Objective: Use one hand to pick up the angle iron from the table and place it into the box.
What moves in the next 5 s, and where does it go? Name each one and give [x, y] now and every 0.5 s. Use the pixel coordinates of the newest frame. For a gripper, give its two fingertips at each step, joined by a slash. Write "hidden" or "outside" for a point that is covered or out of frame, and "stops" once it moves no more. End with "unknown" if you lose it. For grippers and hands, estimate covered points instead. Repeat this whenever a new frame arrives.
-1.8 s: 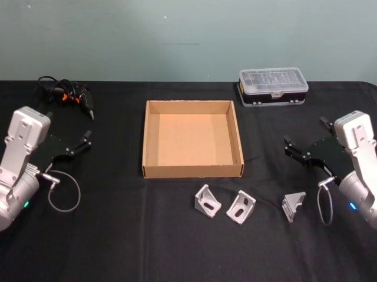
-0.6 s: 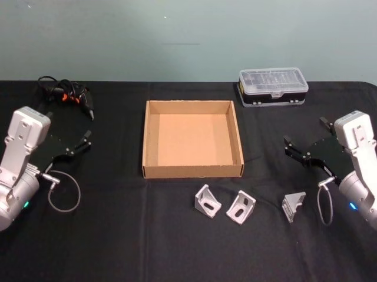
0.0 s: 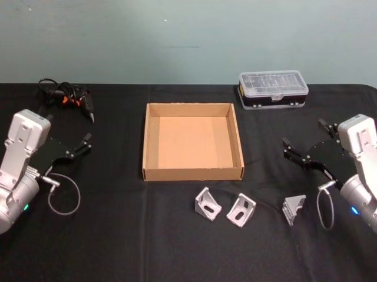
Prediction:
silver angle bracket: [293, 206] [293, 206] [293, 206] [293, 206] [293, 206] [293, 206] [292, 203] [292, 196] [291, 189] [266, 154] [239, 128]
robot's right gripper: [287, 140]/[321, 122] [293, 157]/[326, 133] [296, 209]/[326, 184] [293, 211]/[322, 188] [287, 212]/[315, 189] [280, 213]/[308, 190] [283, 211]/[305, 192] [284, 209]/[303, 193] [283, 198]/[302, 181] [259, 157]/[278, 140] [222, 124]/[241, 109]

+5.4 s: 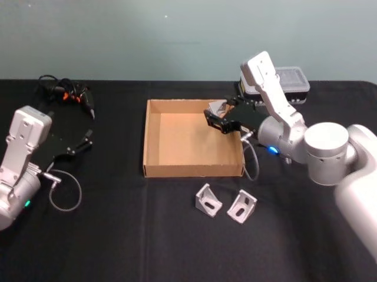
silver angle bracket: [217, 110] [210, 114] [210, 118] [213, 124] [216, 131] stops
robot's right gripper: [207, 115]/[225, 102] [199, 119]/[217, 106] [200, 122]/[218, 110] [200, 123]/[218, 111] [197, 126]/[222, 108] [199, 126]/[225, 108] [210, 145]/[236, 123] [233, 189]/[257, 162] [238, 220]/[260, 192] [235, 214]/[258, 187] [230, 209]/[254, 184]

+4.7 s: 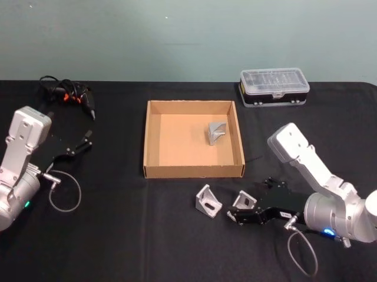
silver angle bracket: [242, 207] [241, 208] [241, 209] [240, 208] [238, 196] [228, 172] [209, 130] [200, 131] [191, 131] [189, 133] [189, 135]
robot's right gripper: [233, 211]/[256, 186] [230, 209]/[254, 184] [232, 207]/[252, 185] [238, 201]/[247, 191] [240, 195]/[244, 191] [233, 159]/[237, 155] [212, 123]/[216, 120] [197, 118]/[202, 114] [190, 124]/[194, 121] [190, 126]/[195, 123] [186, 129]/[197, 120]

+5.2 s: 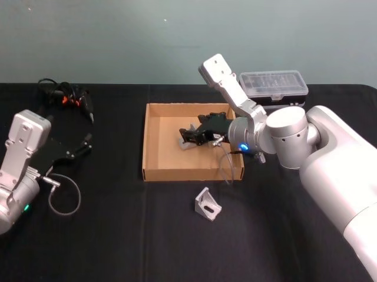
silver angle bracket: [207, 202] [207, 202] [207, 202] [207, 202] [207, 202] [207, 202] [207, 202] [207, 202] [208, 200] [208, 198] [212, 164]
robot's right gripper: [184, 130]/[199, 118] [180, 134]/[204, 115] [187, 140]/[212, 119] [199, 167]/[224, 142] [198, 201]/[221, 173] [192, 212]/[214, 184] [190, 213]/[213, 186] [191, 211]/[213, 185] [195, 205]/[208, 190] [196, 202]/[207, 190] [197, 172]/[208, 160]

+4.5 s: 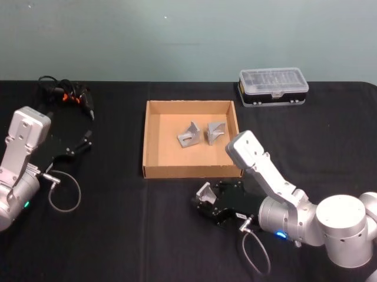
silver angle bracket: [208, 198] [212, 164] [215, 142] [214, 141] [212, 143] [211, 146] [211, 149] stops
robot's right gripper: [196, 202]/[207, 190] [197, 172]/[208, 160] [204, 141]/[216, 131] [202, 141]/[213, 132] [201, 144]/[212, 135] [201, 143]/[212, 135] [197, 146]/[216, 132] [194, 149]/[219, 130] [201, 139]/[228, 119] [221, 125]/[253, 108] [258, 119]/[295, 111]

